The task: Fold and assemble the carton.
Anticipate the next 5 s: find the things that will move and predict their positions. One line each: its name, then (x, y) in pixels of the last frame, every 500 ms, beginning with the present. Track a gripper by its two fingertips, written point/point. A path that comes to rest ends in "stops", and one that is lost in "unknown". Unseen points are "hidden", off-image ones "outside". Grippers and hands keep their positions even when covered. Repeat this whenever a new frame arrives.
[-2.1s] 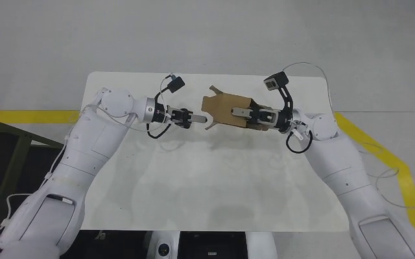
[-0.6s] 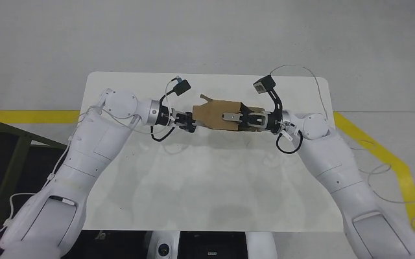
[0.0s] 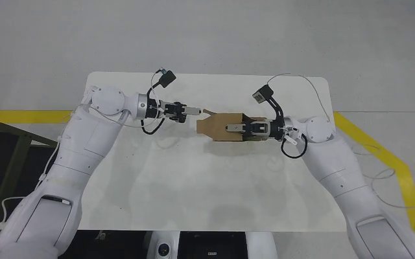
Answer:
brown cardboard carton: (229, 127) (227, 128) (225, 129) (225, 128) (230, 125) (230, 124) (228, 123) (226, 124) (224, 125) (225, 128) (219, 131)
robot's left gripper: (185, 115)/(200, 112) (186, 118)/(201, 114) (193, 123)/(208, 121) (193, 122)/(208, 120) (187, 116)/(201, 113) (187, 119)/(205, 118) (186, 122)/(204, 120) (191, 124)/(208, 123) (194, 124)/(210, 123) (185, 118)/(202, 116) (175, 103)/(192, 115)
robot's right gripper: (226, 127)/(226, 127) (220, 136)/(220, 136) (221, 129)/(221, 129) (220, 129)/(220, 129) (230, 124)/(230, 124) (227, 123)/(227, 123) (222, 123)/(222, 123) (218, 124)/(217, 124) (215, 124)/(215, 124) (217, 128)/(216, 128) (209, 128)/(209, 129)

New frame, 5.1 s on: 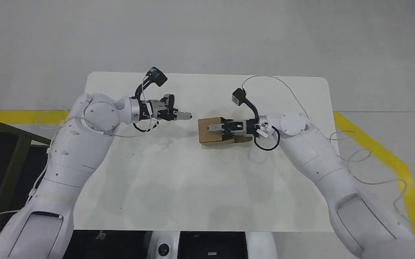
robot's left gripper: (173, 101)/(191, 118) (169, 100)/(188, 120) (169, 100)/(188, 120) (175, 103)/(190, 133) (187, 107)/(198, 141) (193, 112)/(201, 149) (191, 105)/(203, 140) (198, 110)/(203, 147) (202, 108)/(206, 145) (206, 109)/(209, 146) (207, 111)/(210, 147)
robot's right gripper: (208, 127)/(209, 130) (216, 123)/(219, 131) (228, 124)/(228, 129) (231, 127)/(231, 128) (231, 126)/(231, 126) (231, 126)/(231, 126) (231, 126)/(231, 126) (230, 128)/(230, 128) (233, 147)/(233, 147) (229, 140)/(229, 140) (221, 134)/(221, 134)

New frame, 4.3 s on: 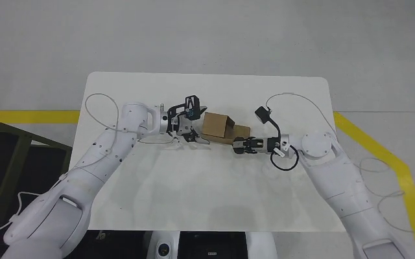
robot's right gripper: (232, 145)/(232, 145) (224, 136)/(225, 136) (221, 131)/(221, 132) (234, 129)/(234, 129) (225, 129)/(225, 129) (217, 131)/(217, 131) (215, 132)/(215, 132) (227, 129)/(229, 130) (241, 138)/(246, 140) (240, 141)/(246, 144) (229, 138)/(235, 142)

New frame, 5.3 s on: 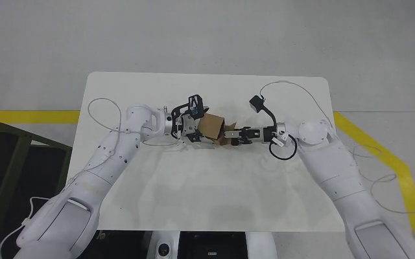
robot's left gripper: (207, 110)/(212, 145) (207, 110)/(212, 145) (206, 111)/(212, 145) (206, 110)/(211, 145) (206, 111)/(211, 145) (205, 111)/(210, 145) (206, 111)/(211, 146) (206, 112)/(211, 147) (205, 108)/(211, 142) (191, 92)/(201, 125) (161, 77)/(178, 103)
robot's right gripper: (225, 134)/(229, 137) (221, 131)/(224, 134) (221, 131)/(223, 134) (223, 132)/(225, 134) (222, 132)/(225, 133) (222, 130)/(225, 132) (219, 131)/(222, 131) (218, 128)/(222, 131) (223, 127)/(227, 129) (239, 119)/(241, 116) (270, 99)/(279, 81)

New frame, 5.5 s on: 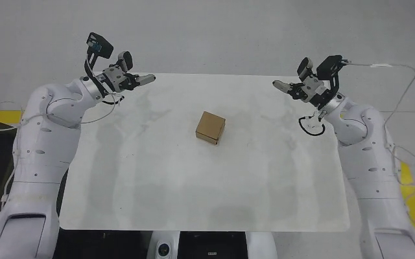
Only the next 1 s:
robot's left gripper: (130, 57)/(155, 79) (122, 53)/(148, 76) (122, 53)/(148, 76)
robot's right gripper: (273, 84)/(299, 61) (279, 77)/(311, 55) (279, 77)/(311, 55)

